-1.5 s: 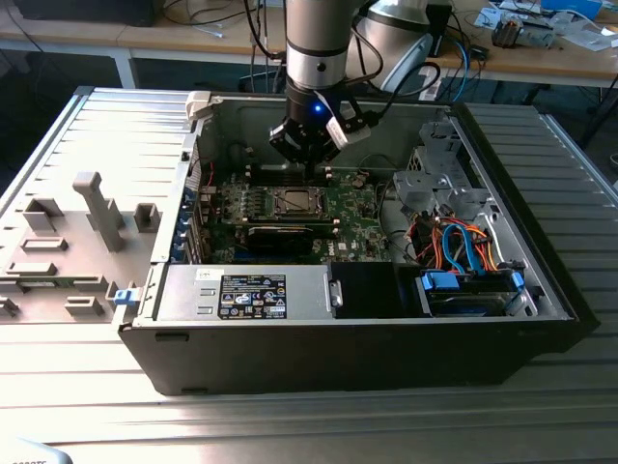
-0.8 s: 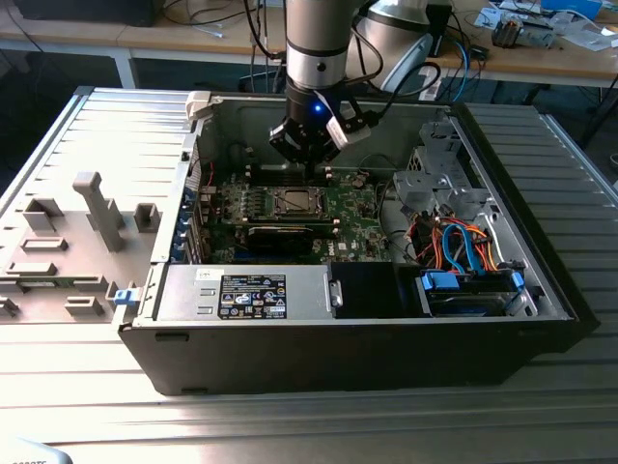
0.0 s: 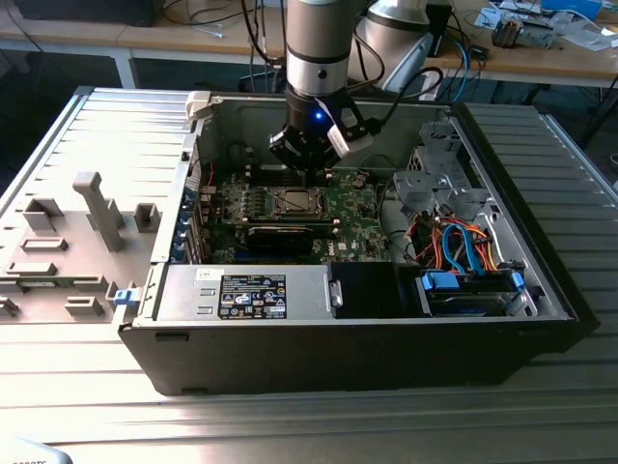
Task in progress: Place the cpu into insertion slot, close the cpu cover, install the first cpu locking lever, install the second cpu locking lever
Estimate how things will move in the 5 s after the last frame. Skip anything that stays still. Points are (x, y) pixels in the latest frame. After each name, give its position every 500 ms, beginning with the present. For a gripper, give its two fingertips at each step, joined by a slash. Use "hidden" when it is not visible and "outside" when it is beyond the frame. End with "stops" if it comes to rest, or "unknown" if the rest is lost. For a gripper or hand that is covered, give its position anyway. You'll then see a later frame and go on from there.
gripper: (309, 185)/(309, 185) (310, 190)/(309, 190) (310, 193)/(310, 193) (309, 195)/(309, 195) (309, 199)/(309, 199) (308, 203)/(307, 203) (303, 205)/(303, 205) (297, 209)/(297, 209) (289, 212)/(289, 212) (282, 215)/(282, 215) (274, 217)/(273, 217)

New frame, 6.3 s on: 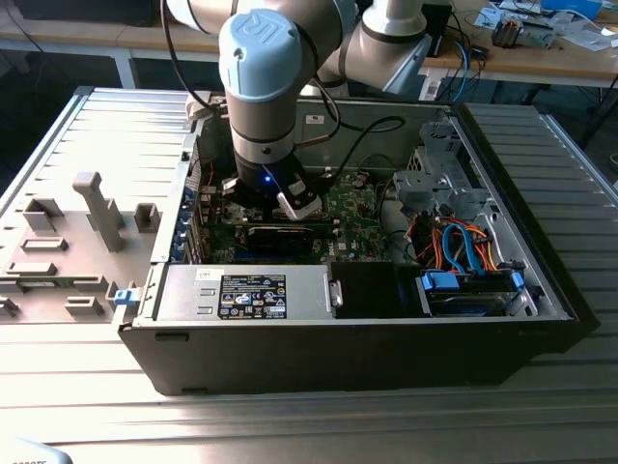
gripper: (268, 215)/(268, 215) (268, 214)/(267, 214) (268, 214)/(267, 214) (268, 216)/(268, 216) (268, 214)/(268, 214) (270, 214)/(269, 214) (279, 216)/(279, 216) (286, 211)/(286, 211) (292, 207)/(292, 207) (294, 202)/(294, 202) (295, 197)/(294, 197)

